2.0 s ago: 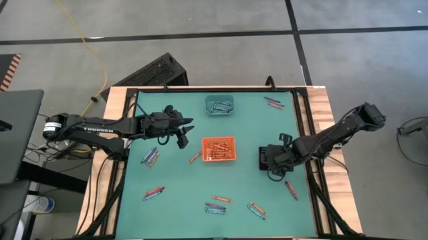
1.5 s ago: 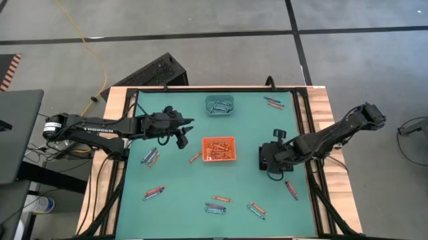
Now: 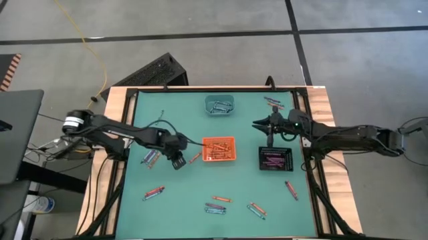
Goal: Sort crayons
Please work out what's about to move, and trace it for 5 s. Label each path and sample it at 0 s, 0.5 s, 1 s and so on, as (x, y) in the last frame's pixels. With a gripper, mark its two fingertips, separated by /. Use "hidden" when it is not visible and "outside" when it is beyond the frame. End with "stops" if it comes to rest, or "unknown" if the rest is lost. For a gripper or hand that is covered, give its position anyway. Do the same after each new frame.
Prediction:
orange crayon: (195, 157) (196, 157) (197, 157) (197, 155) (195, 146) hidden hidden hidden (219, 147) stops
robot's left gripper: (180, 152)/(182, 156) (191, 154)/(193, 158) (195, 158)/(197, 162) (194, 158)/(194, 159) (189, 148)/(189, 148) (210, 145)/(210, 145) (221, 145)/(221, 145) (219, 144)/(219, 147) (207, 136)/(208, 141) (174, 116)/(177, 120) (162, 117)/(166, 119)

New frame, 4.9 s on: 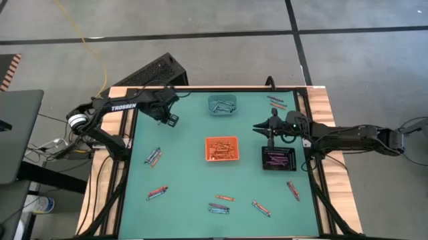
blue crayon: hidden hidden hidden hidden (199, 101) hidden hidden hidden hidden (220, 103) (220, 103)
robot's left gripper: (162, 117)/(166, 119) (160, 118)/(164, 119) (162, 120)/(162, 121) (176, 112)/(176, 112) (202, 101)/(202, 101) (220, 100)/(221, 100) (220, 102)/(221, 103) (212, 101)/(213, 104) (207, 137)/(208, 141) (230, 194)/(228, 198) (227, 196)/(226, 200)

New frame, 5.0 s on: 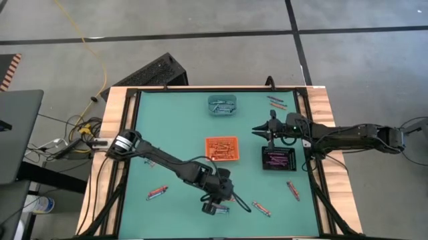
orange crayon: (225, 198) (225, 198) (225, 198) (225, 198) (225, 198) (227, 191) (229, 185) (231, 180) (231, 177) stops
purple crayon: (219, 205) hidden hidden hidden hidden (223, 194) (225, 187) (225, 183) hidden hidden (225, 183)
blue crayon: (218, 209) hidden hidden hidden hidden (221, 197) (222, 191) (223, 189) hidden hidden (223, 189)
robot's left gripper: (227, 196)/(226, 200) (226, 204)/(224, 208) (225, 215)/(223, 219) (224, 213)/(223, 216) (220, 214)/(219, 217) (218, 211)/(217, 214) (218, 208)/(216, 211) (208, 203)/(207, 206) (208, 201)/(208, 202) (225, 182)/(225, 182) (227, 121)/(227, 121)
robot's right gripper: (252, 132)/(252, 129) (252, 132)/(252, 129) (251, 130)/(252, 127) (252, 131)/(252, 127) (252, 132)/(252, 129) (252, 138)/(252, 135) (252, 142)/(252, 139) stops

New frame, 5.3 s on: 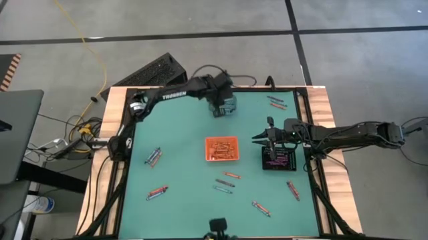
orange crayon: (158, 190) (158, 190) (158, 190) (158, 190) (158, 190) hidden hidden hidden hidden (149, 169) (149, 169)
purple crayon: (157, 193) (157, 193) (157, 193) (157, 193) (157, 193) hidden hidden hidden hidden (153, 183) (153, 183)
robot's left gripper: (223, 101)/(223, 101) (219, 97)/(220, 99) (201, 104)/(203, 107) (179, 125)/(180, 128) (170, 165)/(171, 168) (165, 193)/(166, 197) (161, 191)/(163, 195) (163, 192)/(164, 196) (161, 193)/(161, 193) (198, 173)/(198, 173) (228, 120)/(228, 120)

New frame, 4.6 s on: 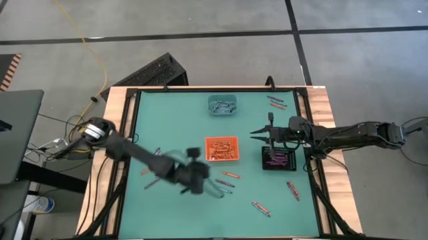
robot's left gripper: (209, 166)/(209, 166) (226, 109)/(226, 110) (222, 100)/(223, 101) (223, 96)/(224, 97) (219, 94)/(220, 99) (196, 100)/(197, 105) (187, 110)/(188, 112) (181, 112)/(181, 113) (174, 111)/(175, 112) stops
robot's right gripper: (250, 136)/(250, 133) (250, 137)/(250, 133) (250, 136)/(250, 132) (250, 134)/(250, 131) (251, 130)/(251, 127) (253, 118)/(254, 115) (252, 133)/(253, 130) (245, 168)/(245, 165) (236, 177)/(236, 174) (232, 179)/(232, 174) (234, 175)/(234, 174)

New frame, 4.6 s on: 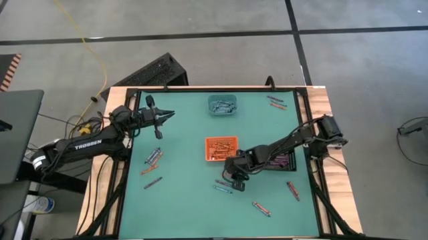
robot's right gripper: (232, 180)/(233, 175) (233, 174)/(234, 174) (225, 160)/(225, 160) (220, 150)/(220, 150) (221, 150)/(221, 149) (228, 152)/(228, 148) (252, 173)/(254, 169) (279, 195)/(282, 194) (292, 197)/(295, 195) (291, 196)/(295, 195) (290, 196)/(290, 196)

